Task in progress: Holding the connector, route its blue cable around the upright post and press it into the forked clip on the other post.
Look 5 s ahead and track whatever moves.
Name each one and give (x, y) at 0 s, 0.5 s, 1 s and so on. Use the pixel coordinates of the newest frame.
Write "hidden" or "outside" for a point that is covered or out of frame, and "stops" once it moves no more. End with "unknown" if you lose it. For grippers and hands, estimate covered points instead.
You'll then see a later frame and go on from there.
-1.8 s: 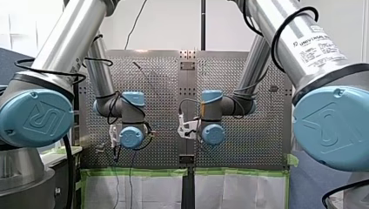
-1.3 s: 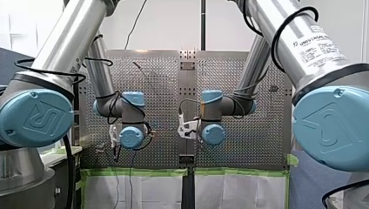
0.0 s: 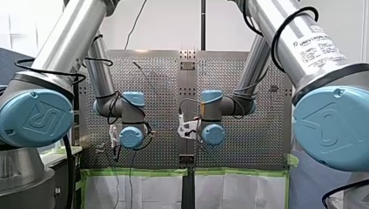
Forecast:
blue cable with connector: (130, 180) (130, 180) (130, 180) (130, 180) (130, 180) (129, 181) (121, 182) (123, 179) (135, 169) (131, 159) (130, 149)
robot's left gripper: (145, 127) (145, 127) (145, 127) (145, 127) (145, 127) (144, 131) (142, 136) (143, 130) (144, 115) (141, 103) (137, 88)
robot's right gripper: (198, 123) (198, 123) (198, 123) (198, 123) (198, 123) (198, 123) (200, 136) (201, 131) (196, 110) (195, 88) (190, 77)

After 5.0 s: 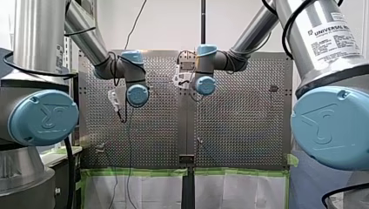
blue cable with connector: (130, 149) (125, 140) (121, 132) (114, 125) (115, 127) (117, 131) (119, 134) (123, 136) (131, 140) (139, 144) (143, 145)
robot's left gripper: (137, 88) (131, 65) (125, 47) (122, 46) (118, 53) (116, 66) (122, 75) (120, 78) (124, 82) (125, 89) (126, 90)
robot's right gripper: (190, 77) (188, 69) (184, 61) (183, 54) (183, 58) (185, 63) (185, 72) (184, 87) (188, 97) (196, 111) (201, 118)

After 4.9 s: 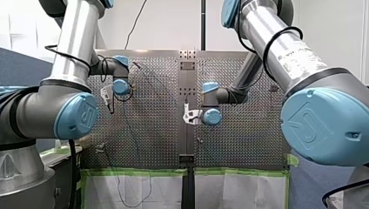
blue cable with connector: (142, 145) (149, 141) (156, 135) (160, 129) (163, 125) (164, 127) (163, 133) (162, 137) (160, 138) (158, 139) (156, 138)
robot's right gripper: (200, 116) (212, 124) (227, 141) (238, 156) (235, 167) (231, 171) (231, 187) (233, 193) (231, 180) (231, 170) (233, 156)

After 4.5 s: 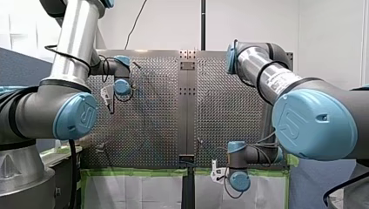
blue cable with connector: (158, 139) (156, 138) (155, 138) (153, 137) (152, 137) stops
robot's left gripper: (125, 90) (125, 90) (125, 90) (125, 91) (127, 93) (122, 93) (113, 95) (109, 77) (111, 54) (113, 45) (120, 49)
robot's right gripper: (231, 170) (233, 156) (229, 137) (232, 144) (235, 144) (235, 145) (236, 145) (235, 145) (234, 145) stops

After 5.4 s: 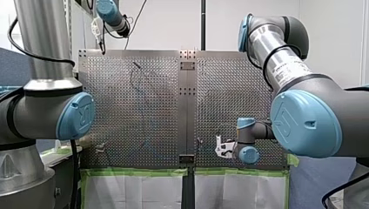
robot's left gripper: (124, 32) (128, 38) (127, 44) (129, 45) (126, 50) (122, 51) (122, 49) (123, 55) (131, 67) (143, 70) (153, 87)

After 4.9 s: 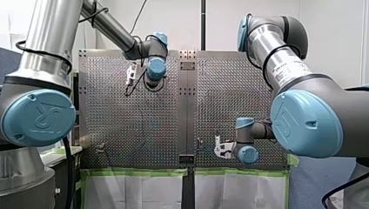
robot's left gripper: (152, 84) (151, 83) (147, 67) (145, 78) (142, 82) (143, 82) (137, 83) (133, 82) (130, 80) (135, 80) (139, 80)

